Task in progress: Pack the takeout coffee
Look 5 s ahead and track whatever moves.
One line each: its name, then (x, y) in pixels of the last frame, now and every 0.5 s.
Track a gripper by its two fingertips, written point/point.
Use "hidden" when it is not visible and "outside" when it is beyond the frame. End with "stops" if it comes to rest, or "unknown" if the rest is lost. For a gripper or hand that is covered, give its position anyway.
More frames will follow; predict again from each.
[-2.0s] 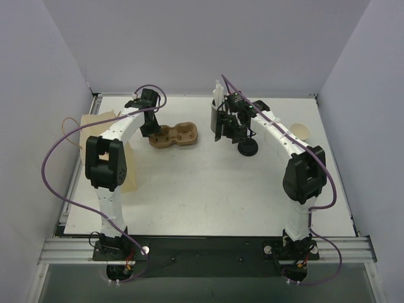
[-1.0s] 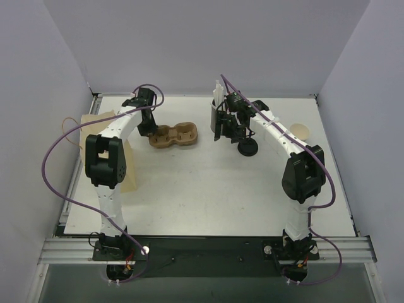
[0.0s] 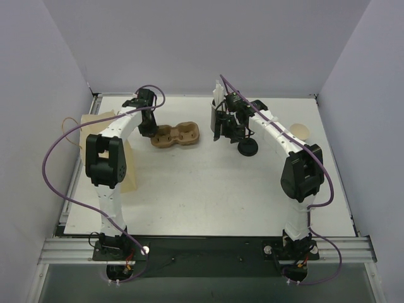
brown pulp cup carrier: (175, 134) (180, 145) (182, 153) stops
brown pulp cup carrier: (175, 136) (180, 146) (182, 155) stops
robot's left gripper: (151, 137)/(153, 136) (155, 145)/(157, 144) (156, 153)/(157, 153) stops
robot's right gripper: (215, 140)/(230, 142) (211, 144)/(226, 145) (203, 152)/(214, 153) (204, 155)/(213, 155) (203, 153)/(210, 153) (204, 153)/(209, 153) (204, 153)/(208, 153) (205, 151)/(207, 151) (204, 149)/(206, 149) (202, 149)/(207, 149) (202, 154)/(207, 154)

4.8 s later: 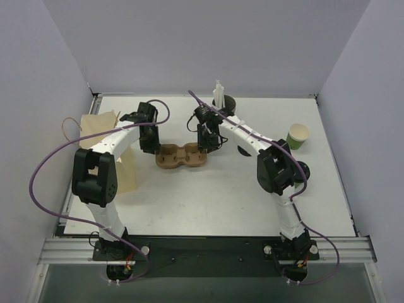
brown pulp cup carrier: (181, 155) (182, 154) (182, 154) (182, 153) (183, 151) (194, 159) (208, 181) (212, 189) stops
brown pulp cup carrier: (181, 156) (182, 155) (182, 155) (182, 155) (182, 155) (182, 156) (182, 156) (183, 155) (183, 155) (186, 140) (188, 125)
robot's left gripper: (155, 153)/(158, 153) (156, 153)/(157, 153) (157, 150)/(157, 150) (157, 150)/(157, 150) (157, 148)/(157, 148) (166, 150)/(166, 150) (182, 189)/(182, 189) (179, 153)/(186, 152) (176, 159)/(184, 159) (183, 136)/(189, 135) (178, 129)/(190, 128)
robot's right gripper: (201, 152)/(207, 152) (203, 154)/(207, 154) (203, 154)/(207, 154) (204, 154)/(207, 153) (205, 150)/(208, 150) (217, 152)/(220, 152) (236, 185)/(240, 185) (232, 172)/(243, 173) (233, 172)/(244, 172) (236, 168)/(246, 168) (224, 172)/(237, 172)

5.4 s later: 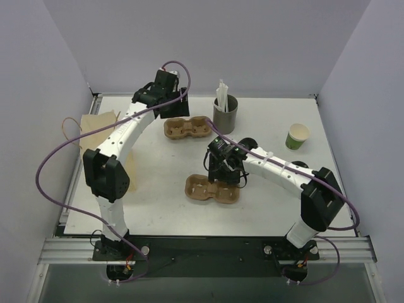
brown pulp cup carrier: (212, 189) (212, 188) (211, 188) (213, 184) (217, 177) (217, 175) (217, 174) (218, 143) (201, 125) (185, 120) (181, 122)
brown paper bag: (109, 153) (109, 153) (109, 153) (109, 153) (109, 153) (109, 153) (110, 153) (131, 145) (152, 147) (169, 150) (175, 148)
robot's left gripper: (175, 116)/(189, 115) (159, 114)/(173, 112) (121, 114)/(134, 110) (83, 134)/(99, 128) (81, 142)/(95, 139) (72, 138)/(86, 134) (85, 140)/(85, 140) (117, 127)/(117, 127) (148, 131)/(148, 131) (161, 132)/(161, 132) (165, 129)/(165, 129)
robot's right gripper: (213, 182)/(227, 183) (206, 190)/(220, 191) (204, 187)/(216, 188) (209, 186)/(217, 186) (212, 177)/(220, 177) (213, 175)/(221, 175) (214, 174)/(222, 174) (213, 141)/(222, 141) (206, 118)/(213, 114) (181, 119)/(184, 116) (189, 115)/(188, 115)

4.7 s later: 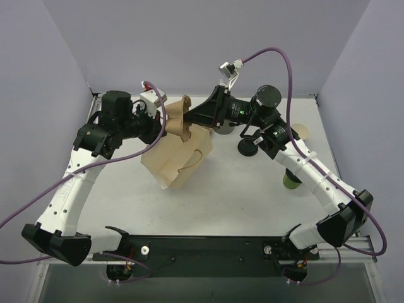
brown pulp cup carrier: (180, 119) (181, 125) (180, 143) (180, 151) (181, 157) (182, 166) (186, 174) (187, 176) stops
brown paper bag: (176, 152) (175, 145) (161, 141) (174, 148) (177, 152) (183, 160) (188, 171) stops
robot's left gripper: (166, 132)/(166, 132) (166, 129)/(166, 129) (168, 130)/(168, 130) (169, 132)/(169, 132) (172, 134)/(172, 134) (175, 140)/(175, 140) (181, 149)/(181, 149) (172, 150)/(172, 150) (170, 147)/(170, 147) stops
robot's right gripper: (183, 116)/(184, 115) (186, 125)/(186, 125) (181, 146)/(183, 143) (181, 150)/(183, 145) (180, 156)/(182, 152) (186, 159)/(190, 154) (190, 169)/(195, 163) (191, 174)/(196, 168) (191, 174)/(196, 168) (193, 176)/(198, 170) (193, 178)/(198, 173)

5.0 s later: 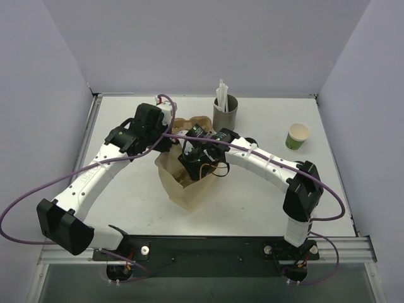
brown pulp cup carrier: (189, 177) (191, 177) (191, 177) (193, 178) (194, 177) (197, 174) (201, 173) (205, 175) (208, 167) (205, 171) (201, 178)
brown paper bag: (187, 173) (188, 173) (190, 174) (192, 174) (192, 173) (195, 169) (200, 168) (202, 171) (205, 158) (203, 163) (200, 171)
robot's left gripper: (172, 145)/(172, 145) (175, 146)/(175, 146) (176, 146)/(176, 146) (178, 146)/(178, 146) (180, 146)/(180, 146) (182, 143)/(182, 143) (186, 138)/(186, 138) (190, 148)/(190, 148) (192, 143)/(192, 143) (188, 133)/(188, 133) (187, 150)/(187, 150)
robot's right gripper: (193, 179)/(198, 173) (195, 179)/(200, 174) (196, 179)/(202, 174) (197, 180)/(207, 170) (198, 180)/(212, 166) (200, 178)/(214, 164) (199, 170)/(216, 158) (194, 141)/(213, 133) (226, 106)/(251, 109) (243, 111)/(268, 117) (243, 126)/(266, 133)

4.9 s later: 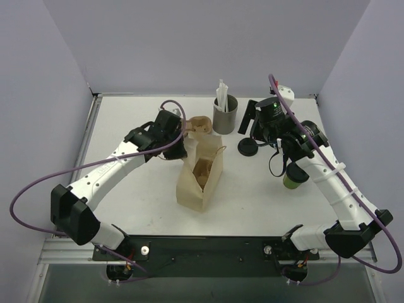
brown pulp cup carrier: (200, 179) (203, 171) stops
brown paper bag: (200, 172) (203, 163) stops
robot's left gripper: (186, 155)/(186, 155) (184, 146)/(194, 144) (183, 140)/(192, 139) (180, 142)/(187, 142) (181, 142)/(187, 143) (183, 143)/(188, 144) (184, 144)/(192, 145) (182, 136)/(193, 137) (184, 134)/(191, 134) (151, 131)/(163, 129) (166, 147)/(180, 145)
robot's right gripper: (243, 125)/(267, 132) (235, 128)/(258, 133) (252, 124)/(275, 132) (279, 153)/(300, 166) (285, 165)/(305, 179) (293, 164)/(313, 179) (291, 162)/(310, 176) (286, 160)/(305, 175) (283, 159)/(302, 173) (279, 159)/(299, 172) (279, 158)/(299, 171)

